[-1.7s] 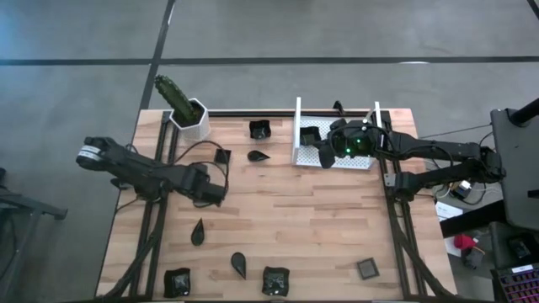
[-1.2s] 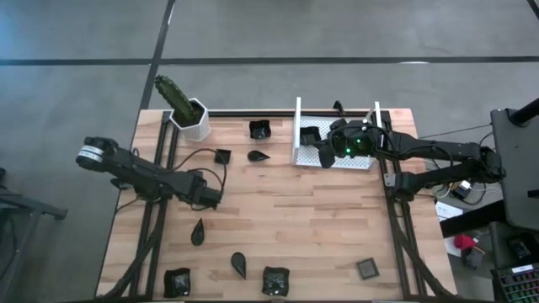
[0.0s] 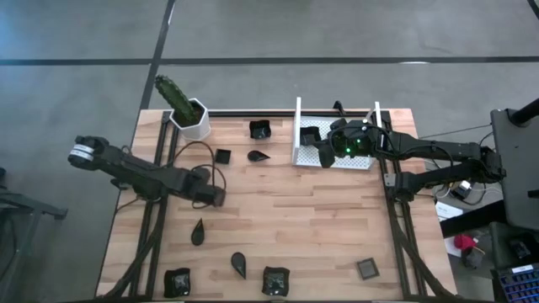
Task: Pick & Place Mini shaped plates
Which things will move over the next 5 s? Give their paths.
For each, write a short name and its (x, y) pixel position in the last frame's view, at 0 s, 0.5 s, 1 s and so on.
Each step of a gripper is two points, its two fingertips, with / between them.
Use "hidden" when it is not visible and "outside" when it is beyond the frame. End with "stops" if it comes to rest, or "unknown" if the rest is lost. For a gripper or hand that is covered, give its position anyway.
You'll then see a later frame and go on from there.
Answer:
black square plate: (204, 194) (243, 196) (279, 200) (294, 204) stops
robot's left gripper: (209, 195)/(209, 195) (241, 195)/(241, 195) (275, 198)/(275, 198) (292, 202)/(292, 202) (291, 200)/(291, 201) (291, 192)/(292, 194) (277, 169)/(278, 171) (254, 161)/(255, 162) (250, 160)/(251, 161) stops
robot's right gripper: (313, 144)/(313, 144) (313, 144)/(313, 144) (313, 144)/(313, 144) (313, 146)/(313, 146) (313, 146)/(313, 146) (313, 150)/(313, 149) (319, 170)/(319, 170) (317, 182)/(319, 181) (305, 194)/(308, 192) (300, 201)/(303, 199) (298, 202)/(301, 200)

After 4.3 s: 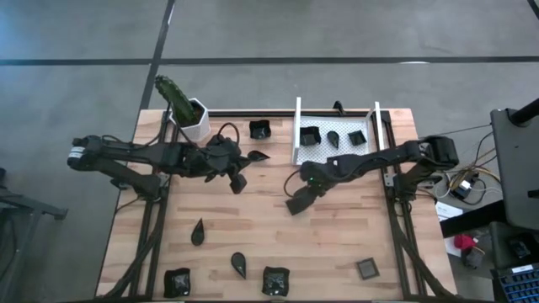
black square plate: (296, 205) (296, 205) (296, 205) (296, 206) (304, 197) (325, 172) (345, 142) (354, 131) stops
robot's right gripper: (302, 199)/(305, 197) (298, 202)/(301, 200) (298, 203)/(301, 201) (300, 201)/(300, 201) (307, 193)/(307, 193) (330, 167)/(330, 167) (350, 131)/(350, 131) (358, 125)/(358, 125) stops

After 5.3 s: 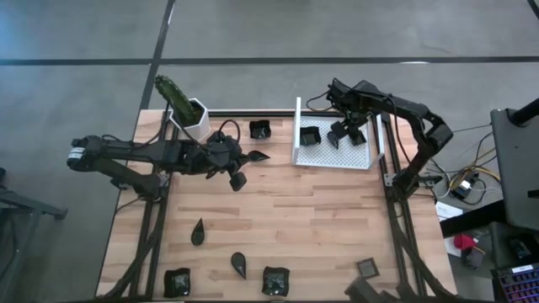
robot's left gripper: (249, 157)/(250, 158) (249, 157)/(250, 158) (249, 157)/(250, 158) (249, 157)/(250, 159) (249, 157)/(250, 158) (249, 157)/(250, 159) (233, 163)/(234, 164) (206, 184)/(207, 186) (194, 208)/(196, 208) (192, 219)/(197, 221) (193, 227)/(198, 229)
robot's right gripper: (355, 128)/(355, 128) (358, 132)/(358, 132) (356, 132)/(356, 132) (357, 132)/(357, 132) (355, 134)/(357, 132) (354, 130)/(357, 128) (338, 124)/(339, 124) (322, 143)/(322, 143) stops

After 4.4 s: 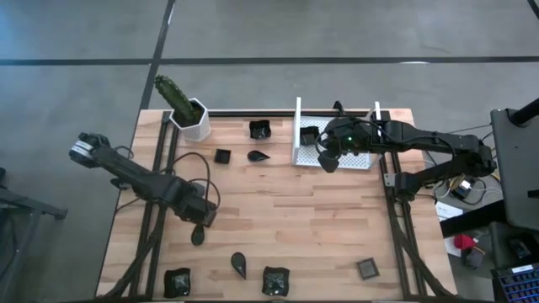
black teardrop plate: (198, 233) (198, 233) (199, 234) (207, 230) (227, 220) (248, 210) (265, 205) (276, 208) stops
robot's left gripper: (192, 217)/(197, 219) (194, 226)/(199, 228) (195, 228)/(199, 230) (201, 231)/(201, 231) (224, 220)/(224, 220) (252, 201)/(252, 201) (274, 202)/(274, 202) (281, 205)/(281, 205) (280, 206)/(280, 206) (282, 204)/(281, 205) (284, 202)/(282, 206)

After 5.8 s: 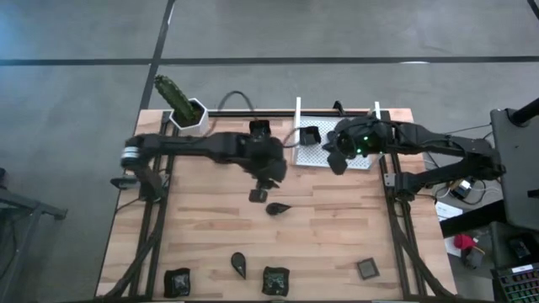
black teardrop plate: (278, 209) (278, 209) (278, 209) (278, 209) (278, 209) (278, 209) (279, 208) (280, 206) (288, 198) (317, 165) (333, 139)
robot's left gripper: (280, 182)/(278, 186) (246, 162)/(247, 167) (232, 160)/(233, 165) stops
robot's right gripper: (323, 148)/(323, 148) (300, 175)/(300, 175) (286, 187)/(286, 187) (279, 196)/(279, 195) (279, 202)/(279, 202) (278, 204)/(278, 200) (273, 207)/(273, 203) (274, 205)/(274, 205) (286, 193)/(286, 193) (327, 154)/(327, 154) (345, 134)/(346, 134)

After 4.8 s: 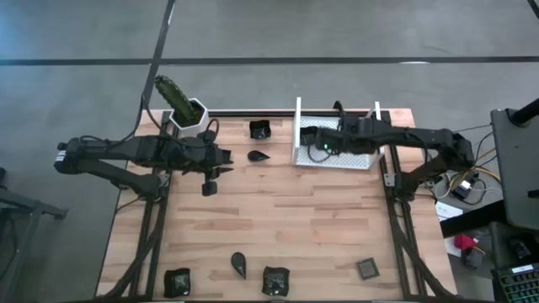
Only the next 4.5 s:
robot's left gripper: (233, 163)/(233, 168) (234, 163)/(234, 168) (234, 163)/(234, 168) (234, 162)/(234, 168) (234, 162)/(234, 167) (234, 162)/(234, 167) (233, 160)/(233, 165) (240, 152)/(241, 156) (252, 141)/(253, 146) (255, 137)/(255, 141)
robot's right gripper: (340, 141)/(340, 141) (341, 126)/(341, 126) (339, 136)/(339, 136) (338, 133)/(339, 133) (340, 136)/(340, 136) (337, 135)/(340, 135) (338, 125)/(339, 125) (332, 128)/(332, 128) (332, 132)/(332, 132) (332, 132)/(332, 132)

